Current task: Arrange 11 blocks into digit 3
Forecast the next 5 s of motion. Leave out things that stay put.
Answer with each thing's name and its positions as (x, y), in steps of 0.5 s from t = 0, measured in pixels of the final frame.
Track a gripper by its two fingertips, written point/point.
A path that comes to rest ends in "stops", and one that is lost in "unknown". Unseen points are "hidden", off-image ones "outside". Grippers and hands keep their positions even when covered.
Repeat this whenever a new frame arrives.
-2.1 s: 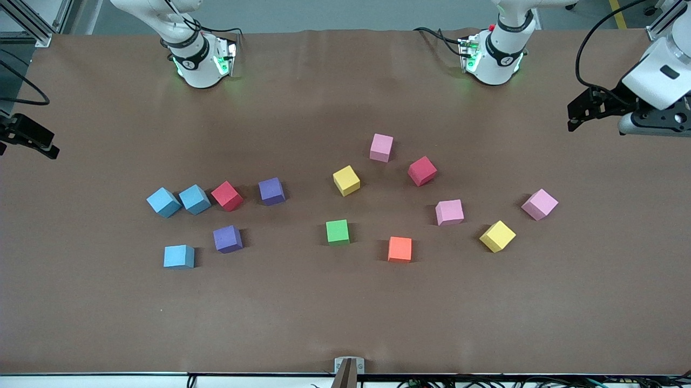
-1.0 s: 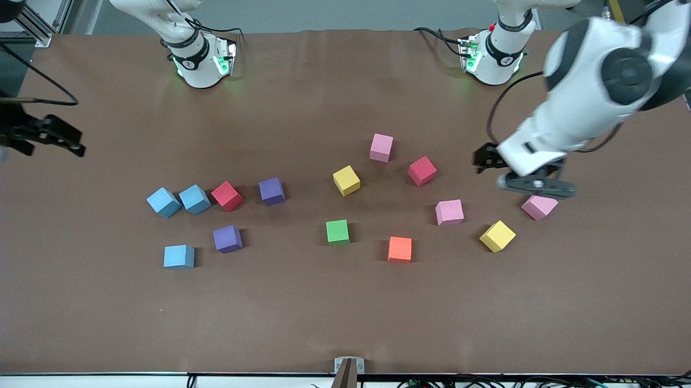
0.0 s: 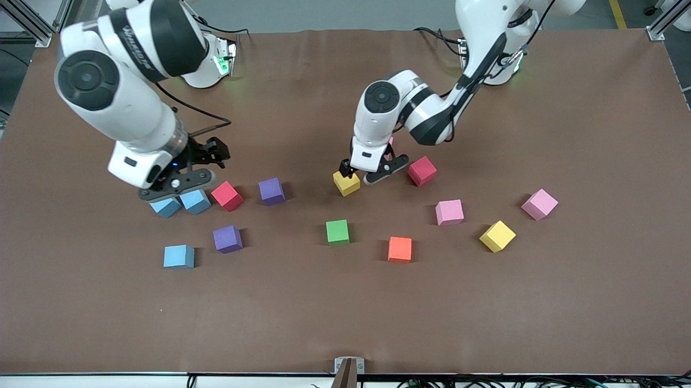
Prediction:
yellow cube: (347, 180) (347, 181) (347, 183) (346, 174) (345, 161) (344, 148) stops
purple cube: (272, 191) (272, 191) (272, 191) (272, 191) (272, 191) (272, 191) (272, 191) (272, 191) (272, 191) (277, 193) (294, 177)
robot's left gripper: (350, 176)/(375, 163) (337, 192)/(358, 175) (338, 190)/(355, 177) (332, 165)/(347, 160) (340, 149)/(355, 148) (337, 149)/(352, 149) (338, 151)/(353, 150) (333, 150)/(359, 149) (335, 151)/(364, 147) (389, 164)/(415, 147) (400, 165)/(415, 140)
robot's right gripper: (181, 177)/(220, 165) (220, 196)/(255, 182) (241, 196)/(271, 184) (253, 197)/(282, 187) (256, 196)/(283, 187) (255, 194)/(282, 185) (256, 193)/(282, 184) (259, 194)/(282, 186) (263, 194)/(280, 188) (265, 195)/(280, 187) (291, 180)/(300, 166)

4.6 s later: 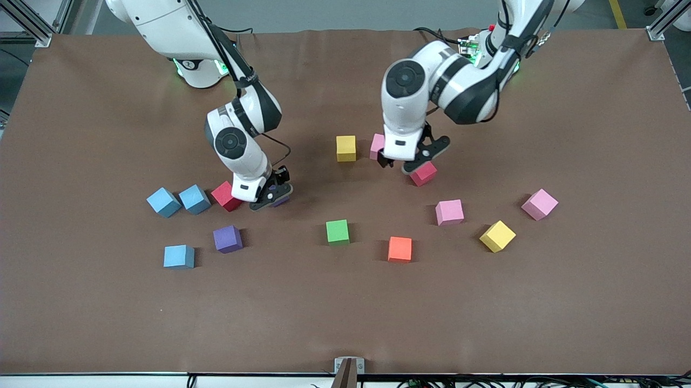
purple cube: (278, 193) (296, 175) (315, 158) (326, 147) stops
robot's left gripper: (392, 165)/(417, 146) (400, 165)/(415, 139) (399, 167)/(412, 142) (397, 168)/(407, 143) (396, 165)/(404, 141) (389, 165)/(396, 141) (383, 159)/(389, 136) (382, 157)/(388, 133) (383, 156)/(387, 134) stops
robot's right gripper: (266, 195)/(282, 186) (295, 177)/(304, 162) (314, 158)/(317, 143) (321, 154)/(322, 139) (319, 156)/(320, 141) (322, 157)/(323, 142) (324, 157)/(325, 142) (325, 160)/(326, 139) (321, 158)/(323, 133) (275, 186)/(287, 160) (206, 225)/(229, 200)

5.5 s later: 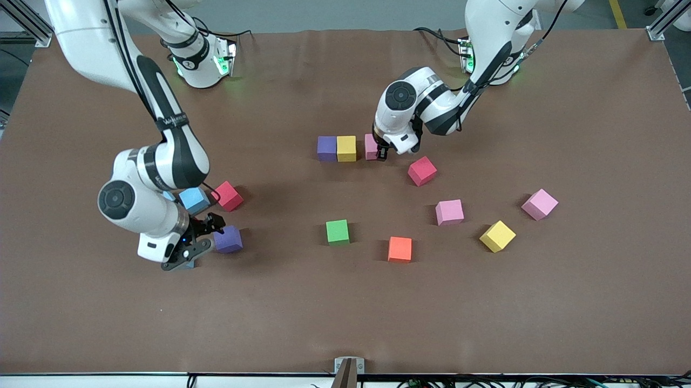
purple cube: (228, 239) (228, 239) (228, 239) (228, 239) (229, 240) (231, 241) (245, 236) (277, 219) (304, 198) (322, 177) (325, 172)
robot's left gripper: (380, 156)/(382, 139) (374, 156)/(377, 139) (370, 154)/(373, 137) (370, 155)/(373, 138) (370, 156)/(373, 138) (369, 157)/(372, 140) (368, 158)/(371, 140) (367, 162)/(371, 137) (371, 159)/(375, 133) (378, 164)/(383, 138) (400, 199)/(408, 173)
robot's right gripper: (192, 247)/(220, 231) (204, 249)/(233, 239) (210, 250)/(238, 238) (211, 250)/(238, 238) (213, 246)/(240, 234) (218, 245)/(237, 236) (234, 237)/(251, 231) (272, 215)/(291, 212) (299, 196)/(317, 195) (315, 176)/(332, 175) (314, 175)/(331, 173)

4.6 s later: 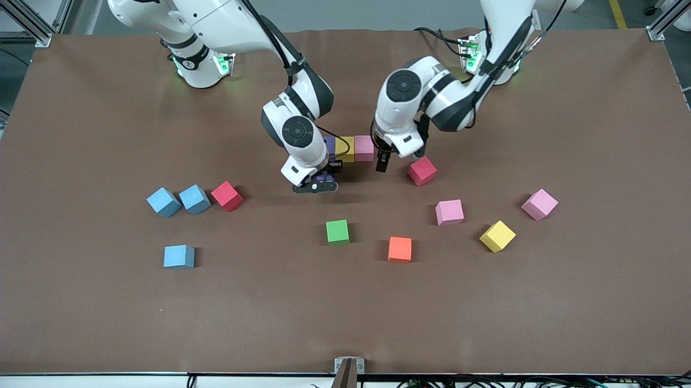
robot's left gripper: (380, 168)/(385, 142) (400, 203)/(409, 176) (398, 228)/(412, 203) (394, 244)/(412, 221) (372, 242)/(394, 224) (348, 239)/(373, 226) (336, 238)/(359, 228) (328, 236)/(351, 230) (324, 237)/(347, 232) (323, 240)/(344, 235) (324, 240)/(341, 236)
robot's right gripper: (315, 176)/(332, 174) (314, 174)/(331, 173) (316, 173)/(333, 171) (316, 171)/(333, 170) (315, 172)/(334, 170) (308, 174)/(335, 172) (265, 185)/(295, 181) (219, 200)/(246, 187) (212, 206)/(235, 189) stops

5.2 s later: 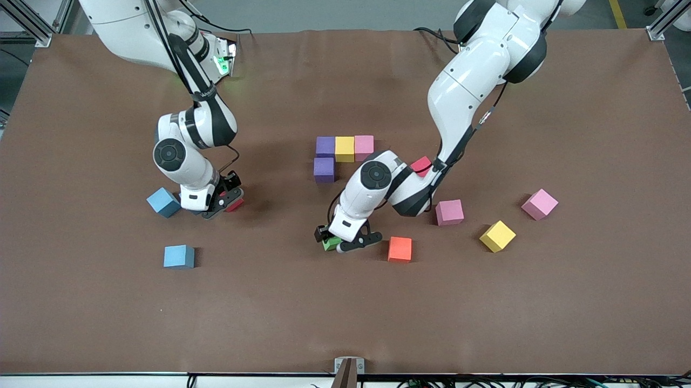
green cube: (333, 237) (349, 239) (366, 240) (387, 233) (399, 226) (396, 222) (394, 221) (394, 221) (393, 220) (392, 219) (386, 215)
red cube: (229, 197) (247, 207) (265, 218) (297, 212) (321, 202) (325, 197) (325, 195) (326, 194) (325, 191) stops
robot's left gripper: (325, 242)/(340, 238) (338, 247)/(354, 239) (357, 246)/(369, 233) (390, 238)/(400, 222) (397, 235)/(404, 217) (393, 231)/(400, 213) (392, 229)/(399, 212) (393, 229)/(399, 212) (392, 229)/(399, 211) (389, 227)/(396, 209) (384, 223)/(391, 206)
robot's right gripper: (219, 202)/(234, 191) (224, 208)/(238, 198) (251, 219)/(269, 213) (294, 214)/(311, 212) (314, 198)/(331, 197) (316, 195)/(332, 194) (314, 194)/(331, 193) (314, 193)/(331, 191) (313, 190)/(332, 188) (306, 187)/(334, 185) (255, 207)/(286, 204)

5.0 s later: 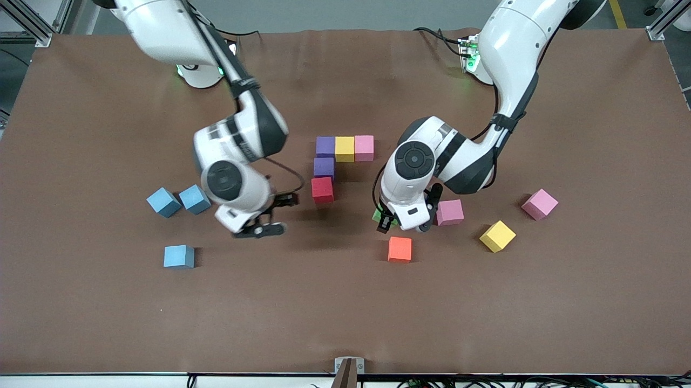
green cube: (387, 216) (382, 212) (375, 207) (365, 198) (355, 190) (348, 187) (346, 188) stops
light blue cube: (179, 257) (179, 257) (179, 257) (179, 257) (182, 257) (210, 255) (258, 243) (298, 231) (294, 235) (284, 241) (287, 240)
robot's left gripper: (384, 223)/(391, 206) (381, 221)/(387, 203) (375, 216)/(380, 198) (365, 206)/(367, 189) (355, 194)/(354, 178) (351, 192)/(349, 177) (348, 197)/(347, 181) (347, 200)/(346, 185) stops
robot's right gripper: (260, 205)/(291, 202) (179, 242)/(211, 234) (156, 263)/(187, 255) (162, 262)/(191, 254) (169, 260)/(188, 255) (195, 258)/(213, 253) (247, 244)/(265, 241) (290, 226)/(308, 224) (286, 231)/(305, 230) (274, 238)/(292, 238) (275, 237)/(293, 237)

